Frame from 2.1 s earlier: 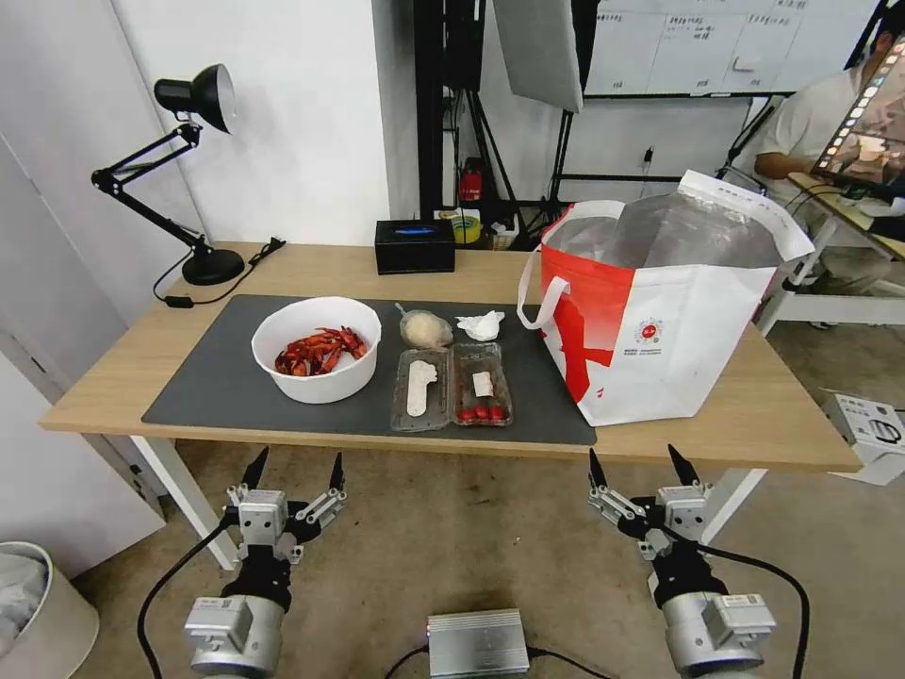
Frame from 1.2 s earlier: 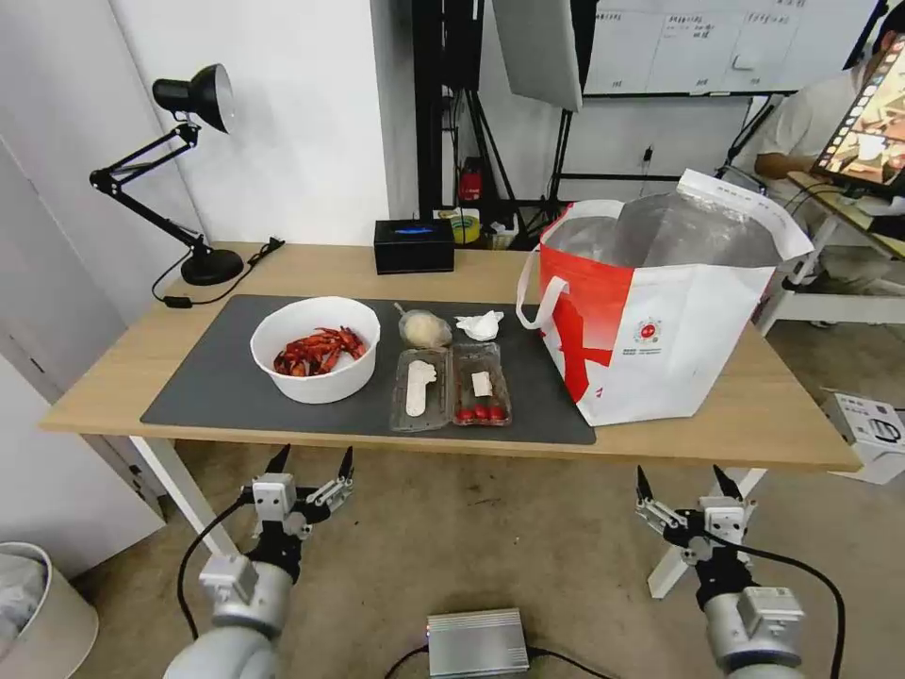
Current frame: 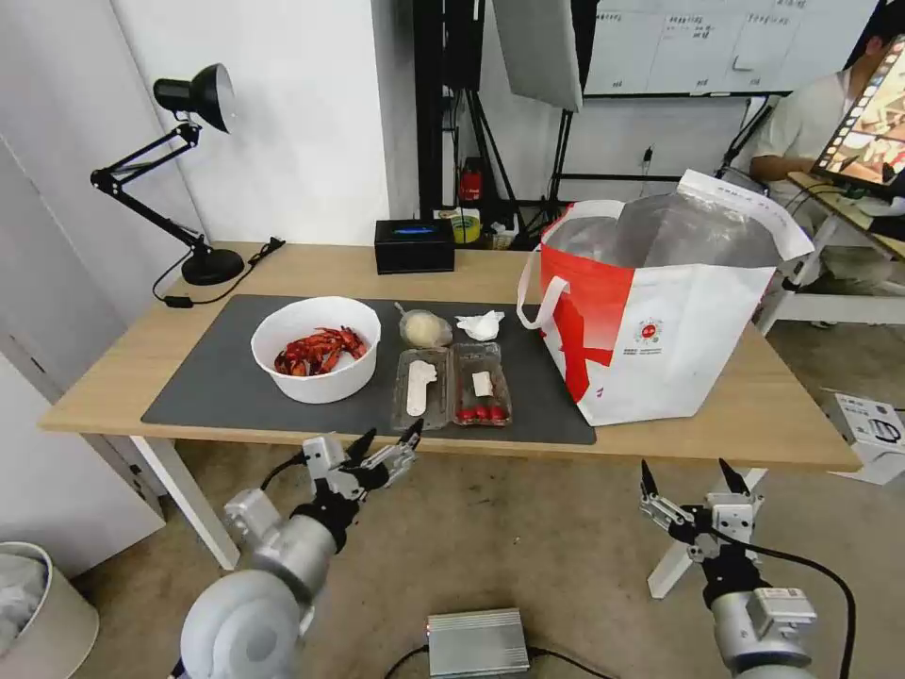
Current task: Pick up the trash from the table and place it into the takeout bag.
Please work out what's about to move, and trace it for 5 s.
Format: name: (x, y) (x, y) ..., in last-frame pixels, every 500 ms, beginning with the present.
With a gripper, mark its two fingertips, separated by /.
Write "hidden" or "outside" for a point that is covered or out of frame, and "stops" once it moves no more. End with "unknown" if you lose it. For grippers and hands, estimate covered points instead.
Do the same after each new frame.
clear plastic clamshell box: (452, 386) (452, 386) (452, 386) (452, 386) (453, 384) (453, 382) (454, 380) (463, 380) (475, 380) stops
robot's left gripper: (354, 433)/(408, 427) (410, 441)/(448, 410) (416, 430)/(444, 385) (427, 436)/(455, 392) (429, 436)/(458, 394) (423, 430)/(452, 389) (418, 411)/(448, 372) (415, 390)/(454, 361) (451, 380)/(502, 369) (445, 362)/(476, 370) (469, 376)/(469, 377)
robot's right gripper: (722, 463)/(645, 463) (722, 466)/(645, 467) (712, 467)/(637, 469) (713, 472)/(639, 473) (713, 475)/(640, 475) (716, 477)/(643, 475) (712, 478)/(640, 476) (706, 475)/(633, 473) (713, 470)/(639, 467) (674, 449)/(608, 443) (620, 429)/(567, 414)

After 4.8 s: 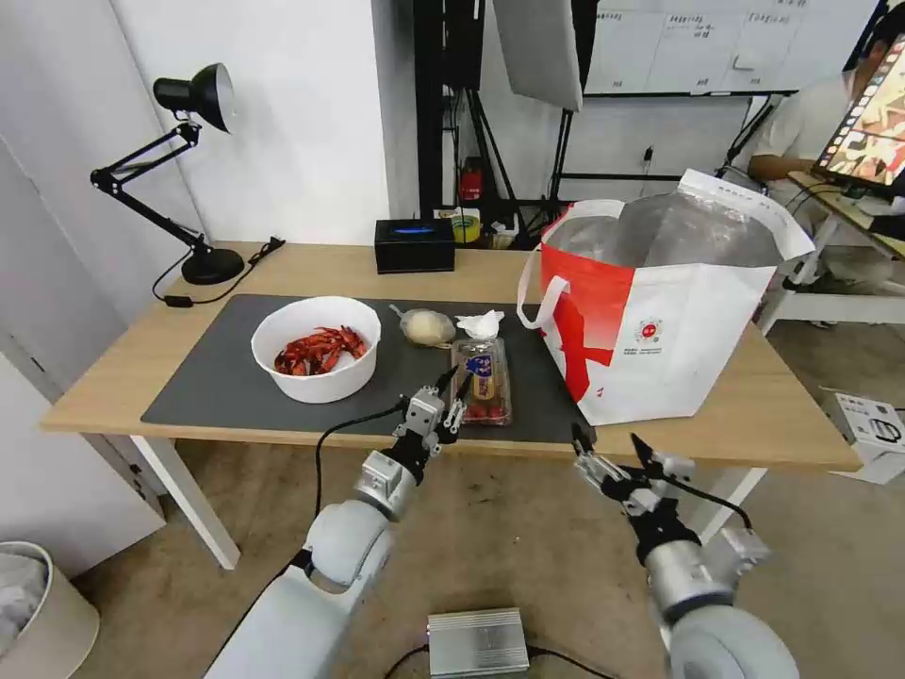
clear plastic clamshell box: (481, 382) (481, 382) (481, 382) (481, 382) (481, 382) (480, 382) (480, 382) (481, 381) (482, 379) (493, 381) (515, 358)
robot's left gripper: (457, 368)/(469, 374) (473, 383)/(474, 383) (477, 387)/(478, 387) (479, 400)/(479, 401) (479, 404)/(480, 404) (474, 403)/(474, 403) (472, 405)/(472, 405) (460, 387)/(467, 392) (364, 367)/(402, 377) (323, 371)/(381, 381) (297, 372)/(356, 379)
robot's right gripper: (631, 436)/(574, 425) (609, 419)/(559, 402) (580, 398)/(537, 376) (546, 377)/(507, 353) (526, 375)/(489, 349) (507, 383)/(476, 360) (497, 384)/(485, 375) (494, 380)/(494, 380) (499, 374)/(498, 374) (504, 373)/(504, 373) (524, 354)/(524, 354)

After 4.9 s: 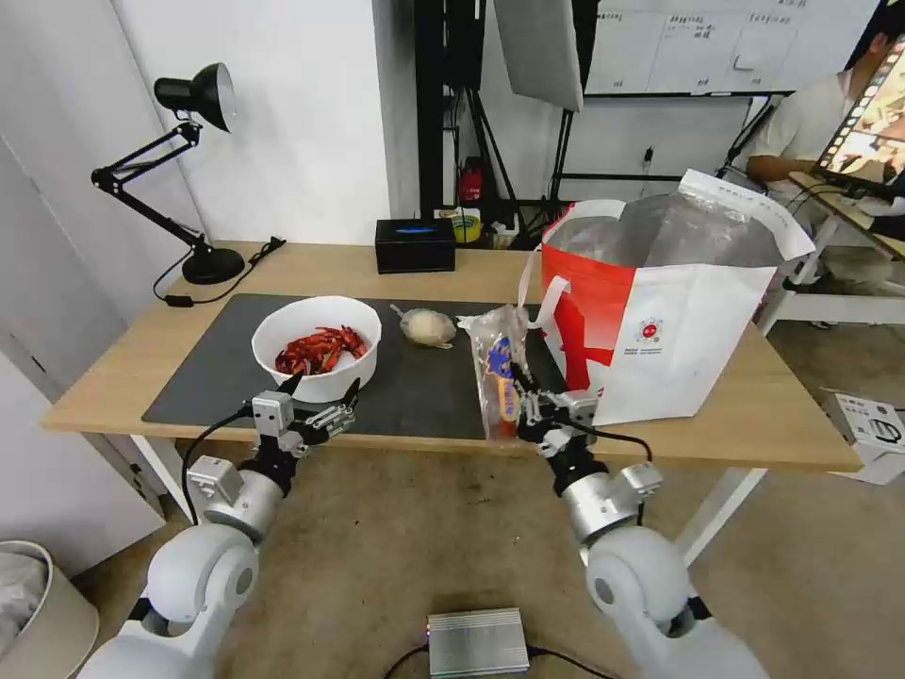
clear plastic clamshell box: (501, 373) (571, 298) (667, 197) (682, 193) (688, 199) (665, 229) hidden hidden hidden hidden hidden
robot's left gripper: (299, 373)/(358, 380) (299, 375)/(358, 381) (299, 385)/(357, 392) (298, 394)/(357, 402) (299, 398)/(357, 405) (301, 401)/(359, 408) (299, 400)/(357, 408) (291, 397)/(350, 403) (284, 394)/(343, 400) (279, 392)/(338, 398) (263, 394)/(324, 400)
robot's right gripper: (516, 364)/(515, 364) (593, 283)/(593, 283) (699, 186)/(699, 186) (748, 157)/(748, 156) (716, 191)/(716, 190) (696, 222)/(696, 217) (698, 239)/(696, 197) (681, 197)/(680, 133) (621, 240)/(575, 220) (626, 324)/(564, 316) (630, 386)/(564, 380)

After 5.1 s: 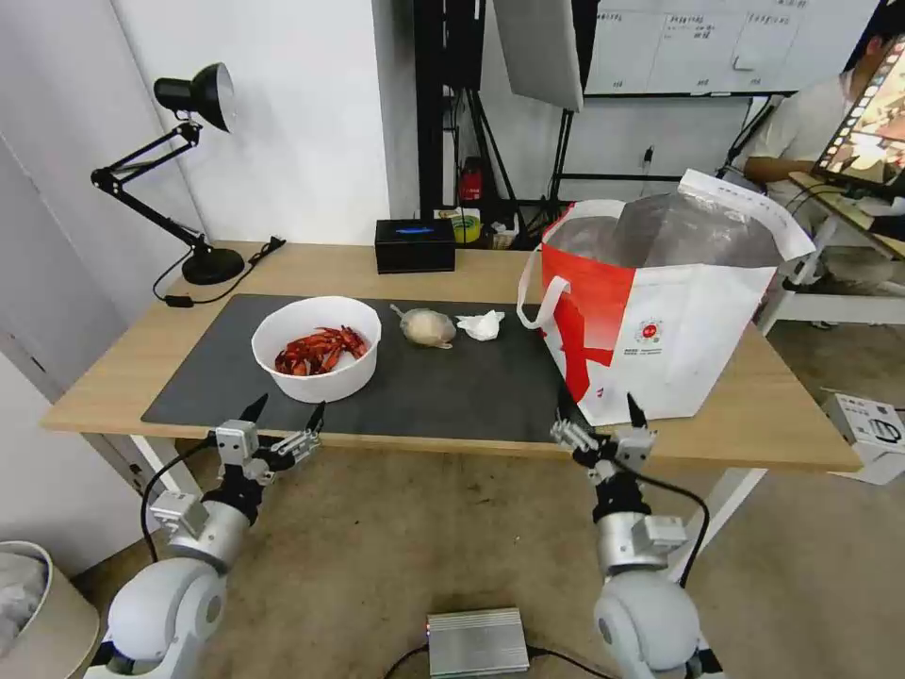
robot's left gripper: (263, 398)/(323, 404) (259, 406)/(318, 410) (260, 405)/(319, 410) (263, 407)/(322, 412) (268, 411)/(326, 415) (264, 412)/(322, 415) (257, 412)/(314, 414) (254, 415)/(312, 417) (259, 419)/(316, 421) stops
robot's right gripper: (627, 397)/(562, 392) (602, 422)/(537, 418) (601, 421)/(536, 418) (555, 390)/(495, 394) (503, 345)/(450, 351) (488, 305)/(437, 310) (492, 287)/(441, 285) (506, 302)/(456, 299) (510, 321)/(462, 318) (503, 328)/(464, 324) (492, 328)/(480, 327)

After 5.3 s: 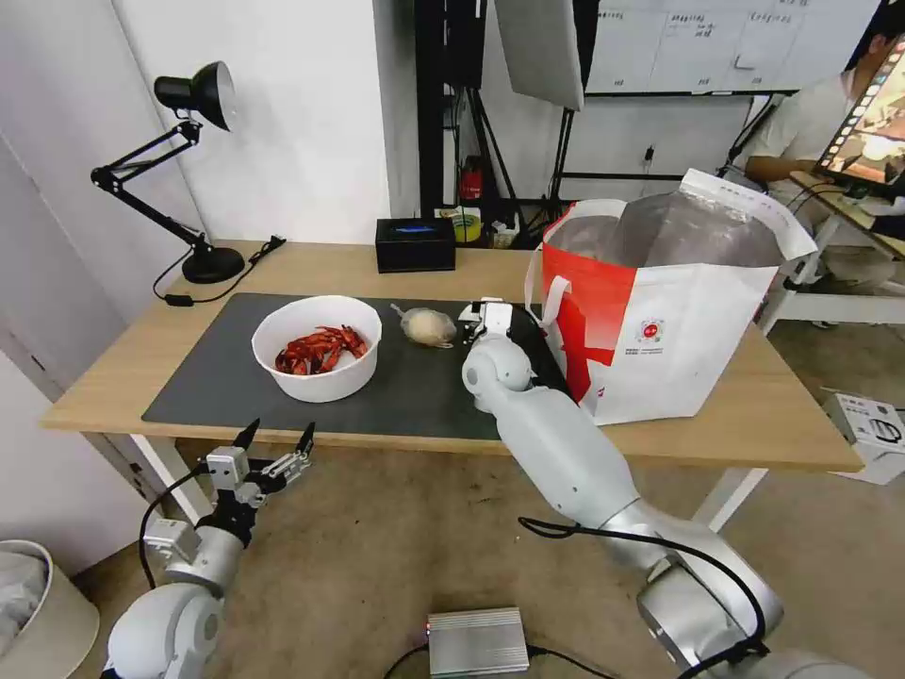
crumpled white tissue: (478, 315) (464, 296) (448, 274) (491, 300) (533, 325) (601, 306) (685, 257) (733, 202) (724, 170) (688, 187) (670, 212)
robot's right gripper: (484, 322)/(484, 322) (473, 301)/(473, 301) (457, 287)/(457, 287) (471, 310)/(470, 310) (539, 340)/(538, 341) (599, 343)/(599, 343) (707, 272)/(706, 272) (746, 213)/(746, 213) (724, 194)/(724, 194) (692, 194)/(691, 194) (684, 218)/(684, 218)

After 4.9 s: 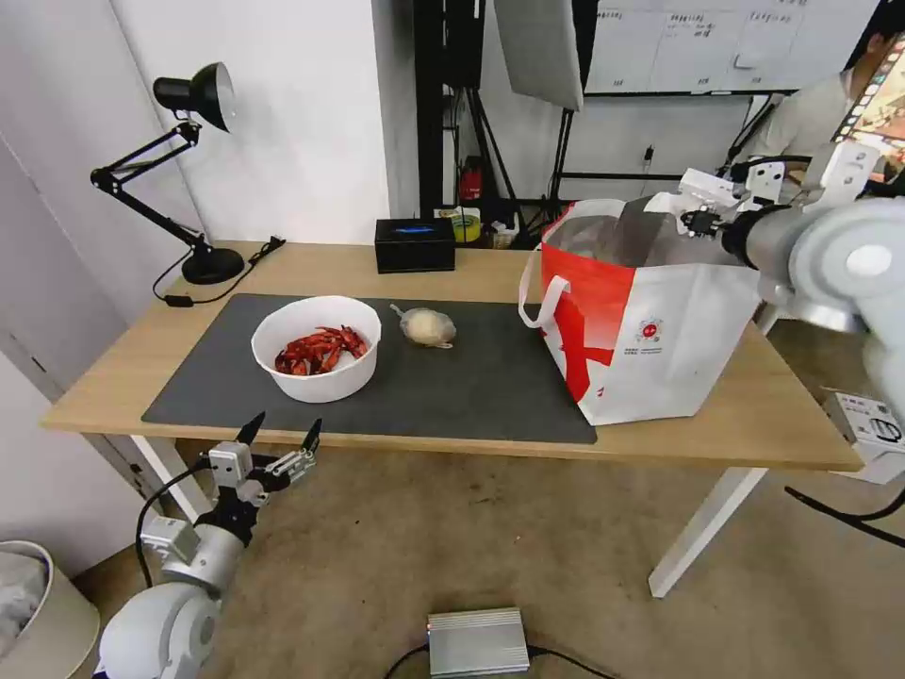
crumpled white tissue: (674, 207) (651, 235) hidden hidden hidden hidden hidden hidden hidden hidden hidden
robot's left gripper: (260, 416)/(319, 421) (256, 415)/(315, 420) (255, 415)/(314, 420) (251, 411)/(310, 416) (248, 412)/(307, 417) (247, 411)/(307, 416) (245, 412)/(305, 416) (242, 410)/(301, 414) (247, 410)/(305, 414) (246, 413)/(305, 417) (226, 420)/(288, 424)
robot's right gripper: (686, 217)/(685, 217) (688, 225)/(663, 218) (705, 192)/(646, 174) (708, 175)/(635, 174) (696, 222)/(616, 234) (710, 319)/(629, 325) (675, 385)/(601, 384) (655, 415)/(583, 414) (650, 416)/(580, 415) (608, 397)/(542, 400) (561, 363)/(500, 371)

